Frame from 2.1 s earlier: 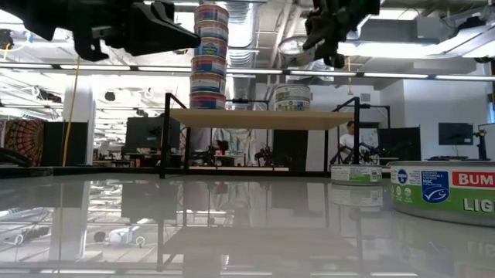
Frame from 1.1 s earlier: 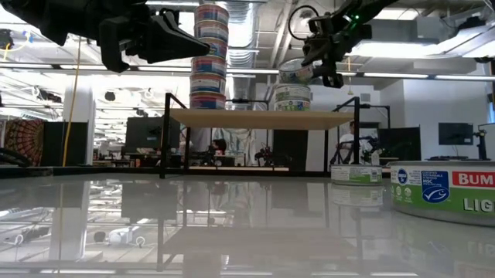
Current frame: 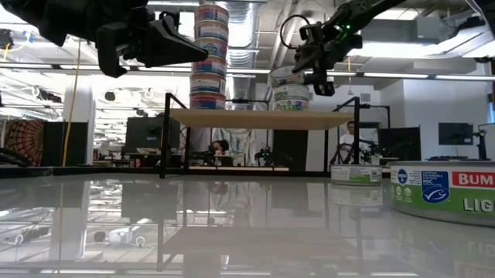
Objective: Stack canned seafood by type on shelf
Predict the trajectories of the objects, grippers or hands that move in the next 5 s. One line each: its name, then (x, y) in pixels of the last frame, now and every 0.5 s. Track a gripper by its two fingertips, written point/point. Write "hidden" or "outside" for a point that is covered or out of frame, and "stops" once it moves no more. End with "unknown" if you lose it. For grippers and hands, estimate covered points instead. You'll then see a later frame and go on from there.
robot's left gripper: (207, 57)/(207, 57) (207, 58)/(207, 58) (207, 60)/(207, 60) (207, 60)/(207, 60) (207, 60)/(207, 60) (207, 60)/(207, 60) (207, 61)/(207, 61) (208, 57)/(208, 57) (199, 39)/(199, 39) (209, 16)/(208, 7) (201, 20)/(199, 8)
robot's right gripper: (295, 74)/(299, 87) (300, 73)/(305, 88) (300, 68)/(307, 89) (301, 62)/(309, 84) (303, 64)/(313, 85) (315, 70)/(325, 89) (334, 57)/(343, 75) (353, 72)/(357, 87) (392, 63)/(375, 91) (455, 31)/(417, 72) outside/(491, 43)

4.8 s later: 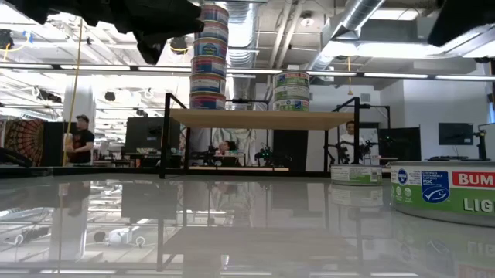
green-label tuna can: (466, 192) (466, 192) (465, 192) (454, 192) (443, 191) (432, 190) (428, 190) stops
robot's left gripper: (204, 25)/(202, 14) (200, 19)/(198, 8) (202, 22)/(200, 12) (205, 23)/(203, 14) (206, 26)/(205, 17) (225, 33)/(224, 24) (212, 64)/(206, 54) (256, 58)/(255, 49) (279, 75)/(278, 68) (291, 55)/(289, 48) (273, 28)/(270, 23)
robot's right gripper: outside/(437, 46) outside outside (389, 165)/(371, 157) (321, 93)/(321, 98) (352, 22)/(361, 50) (405, 21)/(408, 59) (460, 90)/(460, 96) (461, 124)/(459, 135) (441, 148)/(441, 160) outside

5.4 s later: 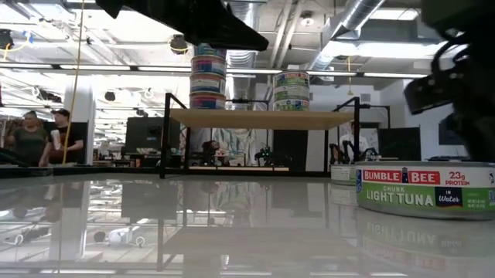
green-label tuna can: hidden (282, 178) (259, 177) (220, 176) (212, 176) (212, 176) (212, 176) (214, 172) (216, 162) (219, 157) (223, 158)
robot's left gripper: (265, 44)/(263, 42) (207, 79)/(203, 77) (179, 113)/(175, 110) (190, 140)/(189, 137) (199, 173)/(203, 164) (194, 182)/(194, 182) (188, 189)/(188, 188) (186, 192)/(186, 192) (184, 194)/(184, 194) (189, 164)/(189, 163) (211, 137)/(227, 130)
robot's right gripper: outside/(486, 196) (358, 190)/(350, 185) (259, 176)/(257, 173) (266, 127)/(268, 129) (300, 117)/(299, 119) (291, 100)/(284, 109) (241, 120)/(230, 113) (243, 127)/(224, 110) (234, 138)/(221, 120) (267, 151)/(257, 135) (287, 115)/(278, 106)

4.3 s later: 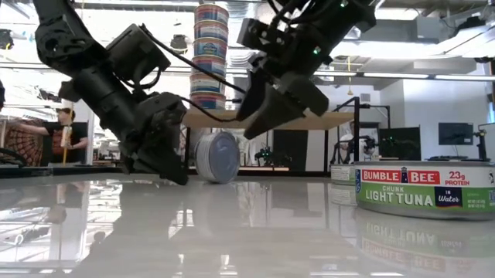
green-label tuna can: (217, 157) (222, 157) (226, 158) (237, 141) (263, 79) (288, 20) (294, 9) (294, 9) (295, 9) (297, 11) (302, 12)
robot's left gripper: (182, 184)/(182, 184) (207, 133)/(214, 128) (213, 156)/(236, 152) (236, 163)/(246, 164) (268, 78)/(275, 70) (296, 27)/(300, 15) (300, 19)/(304, 6) (301, 15)/(305, 2) (302, 12)/outside (298, 18)/outside outside
robot's right gripper: (247, 138)/(239, 121) (287, 138)/(278, 125) (293, 106)/(280, 99) (325, 93)/(309, 90) (364, 8)/(350, 25) outside/(349, 5) outside/(315, 18) outside/(297, 20) outside/(293, 8) outside/(298, 8) outside/(304, 12)

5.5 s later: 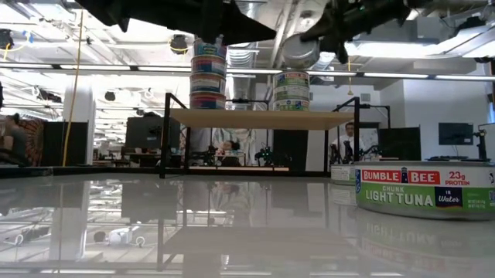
green-label tuna can: (300, 51) (293, 59) (295, 62) (296, 63) (296, 64) (292, 66) (292, 66) (292, 66) (292, 66) (292, 66) hidden
robot's left gripper: (269, 33)/(274, 36) (264, 42)/(270, 44) (263, 48)/(270, 48) (263, 48)/(270, 49) (263, 49)/(269, 50) (262, 51)/(269, 53) (273, 72)/(278, 67) (287, 71)/(293, 54) (281, 82)/(294, 51) (340, 123)/(379, 95) (343, 172)/(381, 155)
robot's right gripper: (299, 39)/(302, 51) (290, 49)/(293, 61) (294, 54)/(297, 68) (295, 55)/(299, 71) (295, 53)/(300, 74) (300, 56)/(306, 77) (324, 44)/(330, 62) (360, 30)/(359, 52) (374, 29)/(367, 50) (418, 24)/(399, 53) (463, 38)/(428, 69)

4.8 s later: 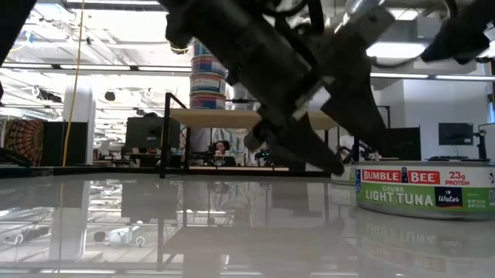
green-label tuna can: (428, 190) (428, 190) (428, 190) (409, 189) (391, 187) (376, 183) (358, 169) (343, 157) (339, 157) (339, 158) (349, 158)
robot's left gripper: (343, 169)/(387, 151) (350, 173)/(373, 162) (362, 166)/(382, 154) (352, 173)/(357, 171) (341, 181)/(341, 181) (329, 187)/(329, 187) (315, 192)/(315, 192) (309, 195)/(309, 195) (286, 154)/(287, 154) (325, 100)/(334, 101) (351, 93)/(350, 86)
robot's right gripper: (457, 29)/(424, 62) (462, 34)/(427, 66) outside/(462, 76) outside/(469, 65) outside/(412, 84) (452, 127)/(361, 105) (414, 131)/(349, 109) (401, 134)/(348, 113) (443, 115)/(385, 105) outside/(455, 89) outside

